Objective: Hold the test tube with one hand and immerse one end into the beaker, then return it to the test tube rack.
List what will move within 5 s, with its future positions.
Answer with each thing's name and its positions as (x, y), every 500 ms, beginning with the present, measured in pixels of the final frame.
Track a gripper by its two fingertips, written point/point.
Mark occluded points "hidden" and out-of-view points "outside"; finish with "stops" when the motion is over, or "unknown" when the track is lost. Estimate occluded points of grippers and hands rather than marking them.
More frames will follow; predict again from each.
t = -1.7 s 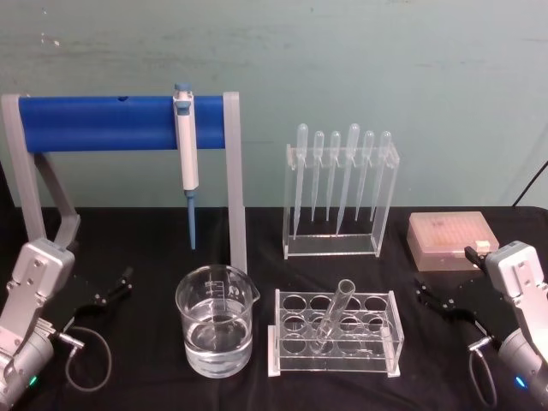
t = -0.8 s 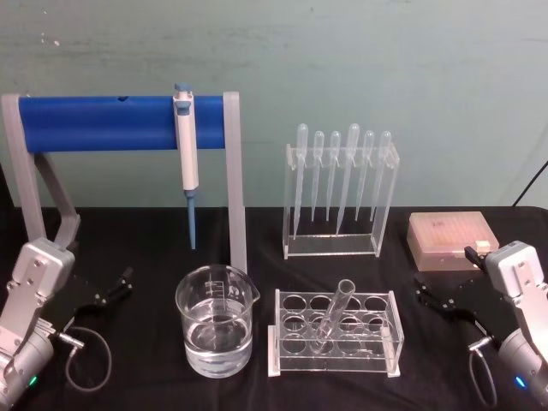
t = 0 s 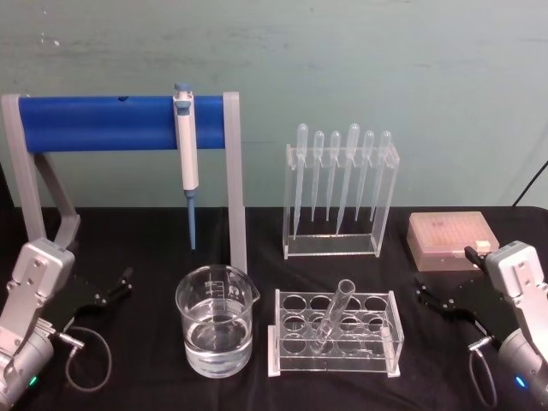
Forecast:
robot's right gripper: (419, 279)/(467, 253) (426, 265)/(477, 239) (425, 292)/(468, 257) (387, 356)/(415, 304) (346, 345)/(371, 291) (322, 335)/(345, 281) (319, 334)/(340, 279) (319, 332)/(340, 280) (323, 319)/(334, 291) (328, 312)/(334, 298) (331, 298)/(336, 285)

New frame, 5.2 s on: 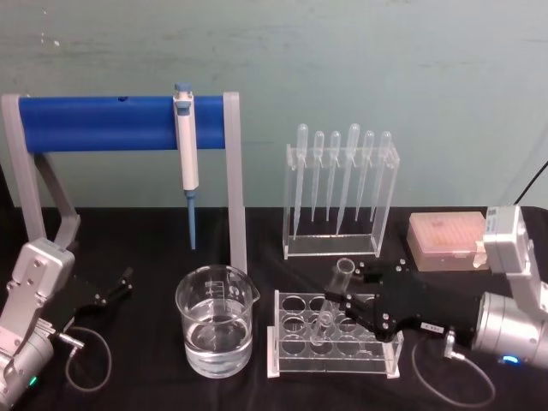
glass test tube: (332, 300) (340, 265) (329, 234) (282, 218) (233, 225) (223, 252) (220, 277) (223, 288) (227, 292) stops
robot's right gripper: (329, 292)/(334, 278) (337, 252)/(342, 238) (324, 215)/(330, 203) (275, 201)/(280, 188) (226, 210)/(231, 197) (214, 236)/(219, 223) (212, 265)/(216, 252) (215, 277)/(219, 264) (219, 281)/(223, 268) stops

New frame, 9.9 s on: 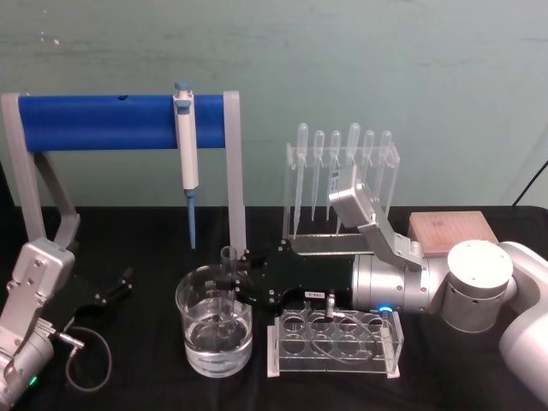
glass test tube: (227, 293) (227, 293) (227, 293) (227, 293) (227, 293) (227, 293) (227, 293) (220, 287) (214, 277) (232, 251) (292, 244)
robot's right gripper: (220, 281)/(223, 268) (220, 281)/(223, 268) (220, 281)/(223, 268) (220, 281)/(223, 268) (220, 281)/(223, 268) (220, 281)/(223, 268) (220, 281)/(223, 268) (212, 281)/(215, 268) (206, 267)/(209, 252) (220, 239)/(223, 224) (274, 222)/(277, 206)

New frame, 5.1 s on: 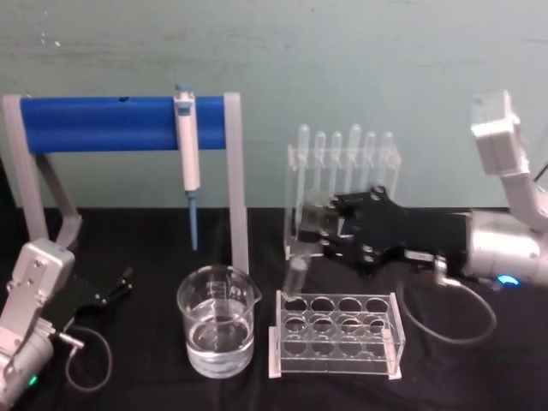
glass test tube: (306, 244) (311, 248) (306, 251) (324, 249) (341, 256) (340, 265) (340, 275) (339, 282) (337, 288) (335, 290) (333, 294)
robot's right gripper: (305, 234)/(309, 219) (306, 235)/(310, 220) (301, 236)/(305, 221) (319, 236)/(324, 222) (338, 243)/(343, 228) (339, 253)/(344, 239) (338, 261)/(343, 247) (334, 268)/(339, 255) (333, 277)/(338, 264) (330, 277)/(335, 263) (330, 282)/(334, 269)

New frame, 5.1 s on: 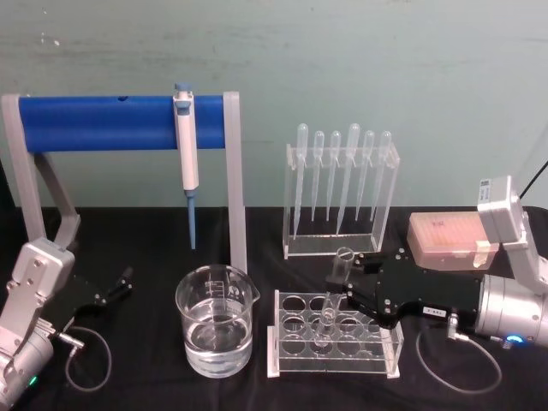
glass test tube: (333, 295) (335, 300) (335, 305) (334, 308) (333, 311) (331, 315) stops
robot's right gripper: (330, 283)/(334, 269) (332, 288)/(337, 275) (332, 294)/(337, 281) (331, 297)/(336, 284) (326, 307)/(338, 273) (325, 295)/(345, 239) (358, 244)/(391, 201) (411, 241)/(458, 220) (414, 248)/(461, 229) stops

